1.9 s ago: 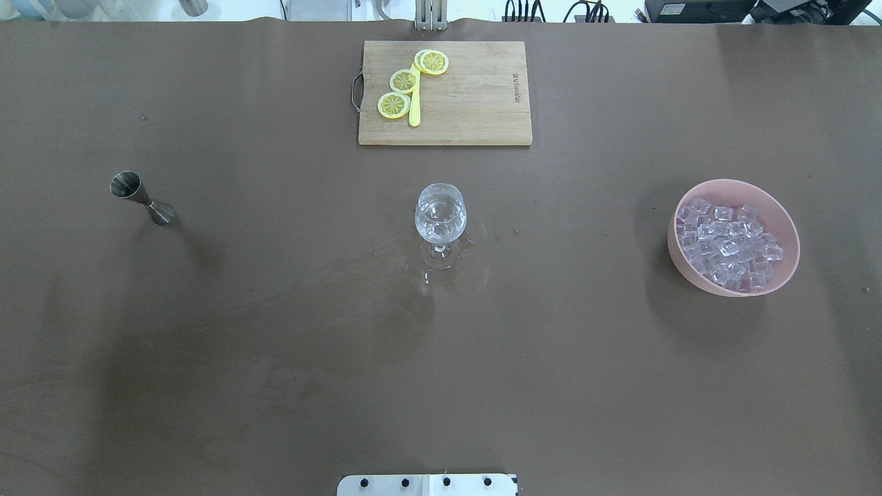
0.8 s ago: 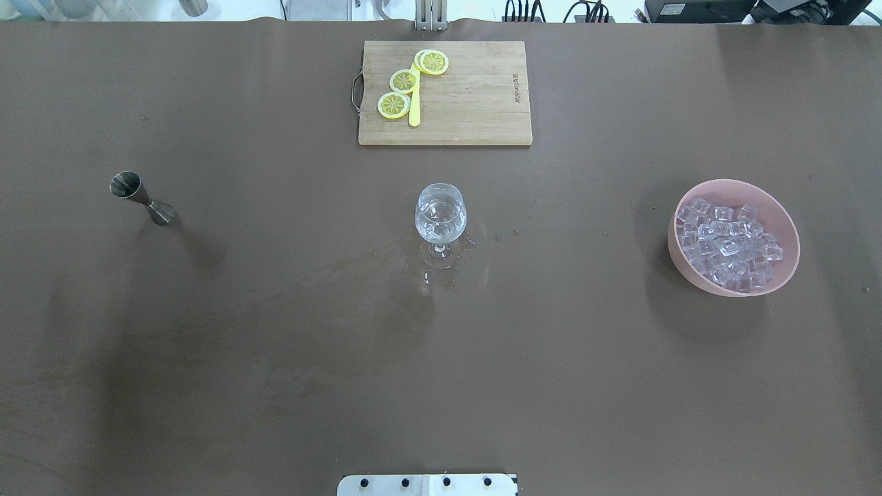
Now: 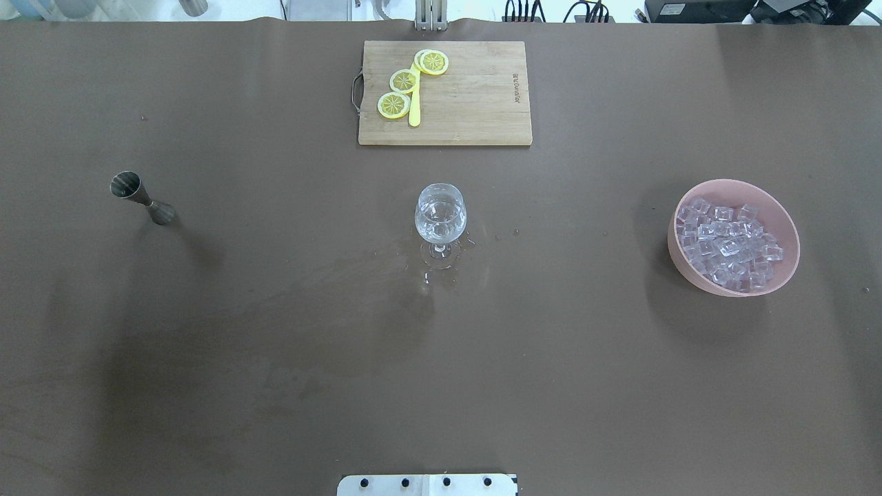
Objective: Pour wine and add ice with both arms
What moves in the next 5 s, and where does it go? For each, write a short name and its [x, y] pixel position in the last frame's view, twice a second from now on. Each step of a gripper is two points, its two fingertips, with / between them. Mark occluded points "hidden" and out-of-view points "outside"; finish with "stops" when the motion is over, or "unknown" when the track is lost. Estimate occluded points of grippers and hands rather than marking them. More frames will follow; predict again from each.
robot's left gripper: outside outside outside [27, 133]/[61, 157] [40, 146]/[71, 178] [84, 183]/[112, 213] [103, 188]/[132, 216] [123, 194]/[155, 221] [142, 192]/[175, 218] stops

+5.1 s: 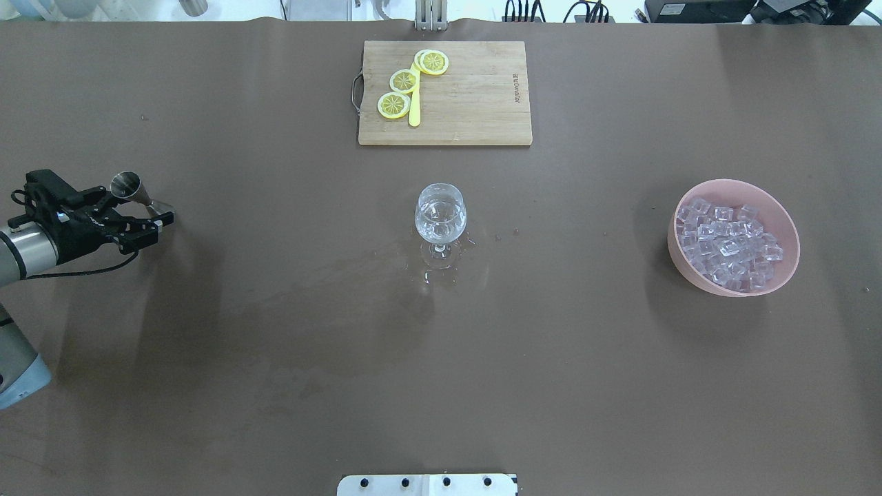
steel jigger: [142, 197] [142, 196] [143, 190] [169, 171] [223, 146] [279, 124] [308, 119] [359, 139] [398, 150] [411, 153] [414, 159]
robot's left gripper: [144, 193]/[174, 216] [142, 186]/[172, 207] [156, 186]/[165, 192] [185, 169]/[192, 174] [232, 149]/[239, 155] [298, 121]/[305, 130] [319, 111]/[327, 122] [376, 150]/[383, 162] [409, 138]/[414, 152] stops

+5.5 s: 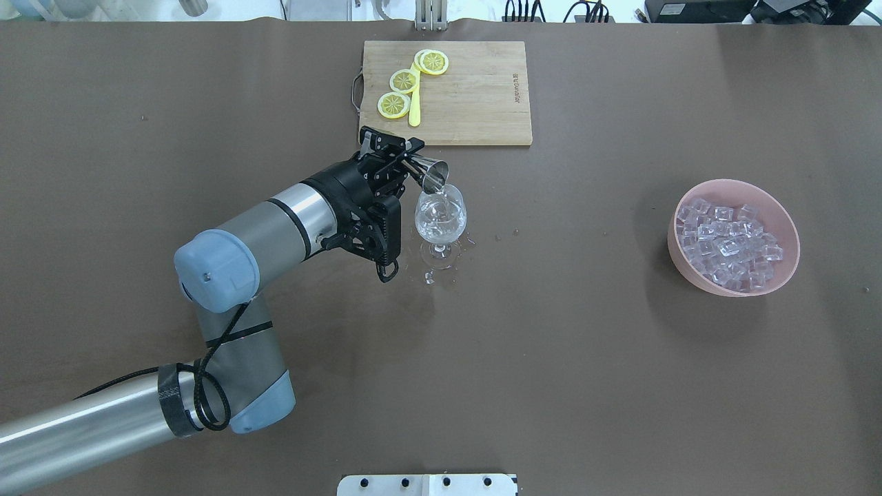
steel jigger: [416, 164] [411, 155] [410, 149] [389, 139] [365, 128] [308, 108] [233, 96] [168, 109] [125, 125] [110, 120] [112, 120]
robot's left gripper: [419, 141]/[419, 154] [418, 135]/[416, 146] [418, 127]/[415, 138] [424, 127]/[420, 137] [389, 111]/[392, 124] [311, 97]/[321, 107] [237, 92]/[248, 98] [180, 109]/[190, 112] [133, 127]/[143, 129] [118, 120]/[128, 121] [120, 112]/[130, 113]
robot's right gripper: outside outside outside outside outside outside outside [839, 212]/outside [812, 213]/[862, 211] [798, 206]/[848, 202] [796, 204]/[846, 200]

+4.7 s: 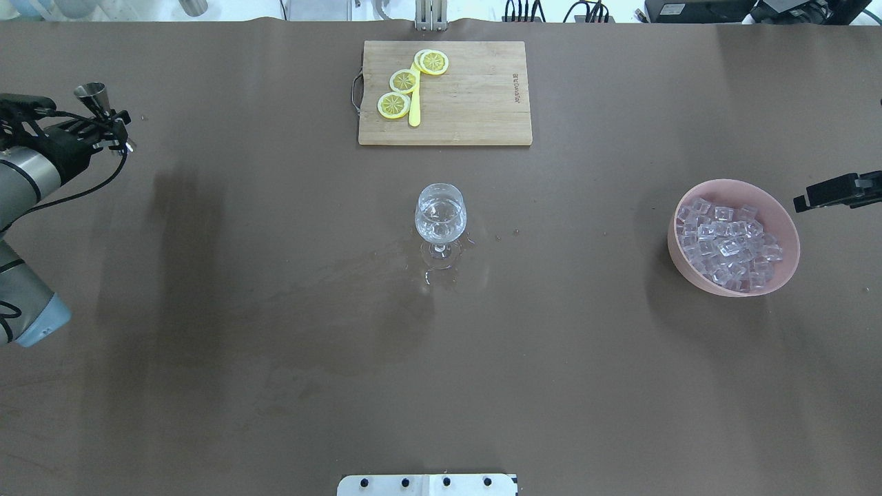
steel jigger: [108, 117] [115, 122] [122, 126] stops
clear ice cube: [726, 249] [726, 249] [726, 249] [726, 249] [726, 249] [726, 249] [726, 249] [726, 250] [722, 251] [662, 232] [601, 213]
robot's left gripper: [119, 115]/[129, 116] [120, 112]/[131, 113] [110, 112]/[142, 115] [101, 100]/[146, 104] [57, 50]/[106, 54] [31, 25]/[84, 23] [4, 28]/[56, 19] outside/[36, 38] outside/[35, 38] outside/[33, 38] outside/[14, 46]
robot's right gripper: [797, 205]/[848, 201] [795, 203]/[846, 199] [796, 203]/[846, 199] [796, 203]/[847, 199] [794, 206]/[845, 203] [743, 227]/[793, 224] [713, 233]/[760, 228] [713, 243]/[744, 239] [714, 252]/[737, 248] [717, 253]/[730, 252] [662, 214]/[678, 213]

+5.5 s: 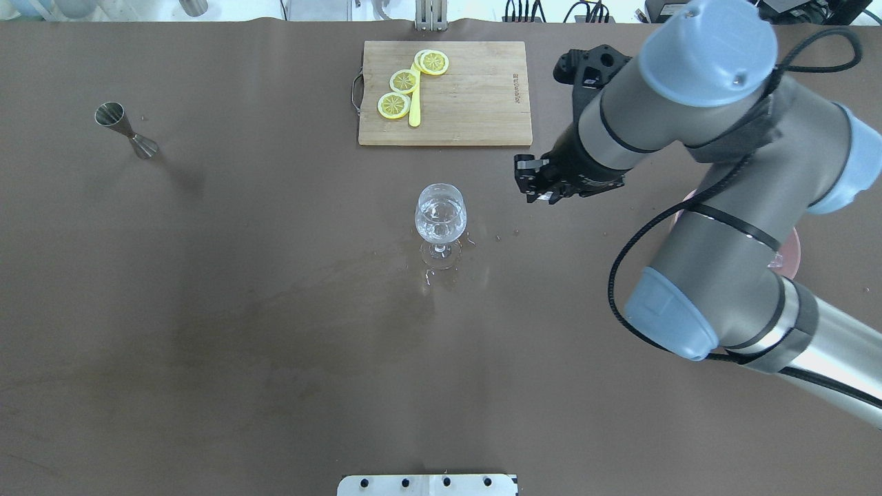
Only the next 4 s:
clear ice cube: [543, 196] [482, 188] [442, 195] [441, 218] stops
robot's right gripper: [531, 196]/[548, 197] [447, 185]/[465, 187] [427, 183]/[452, 186] [465, 163]/[527, 169] [679, 134]/[736, 127] [870, 124]/outside outside outside outside

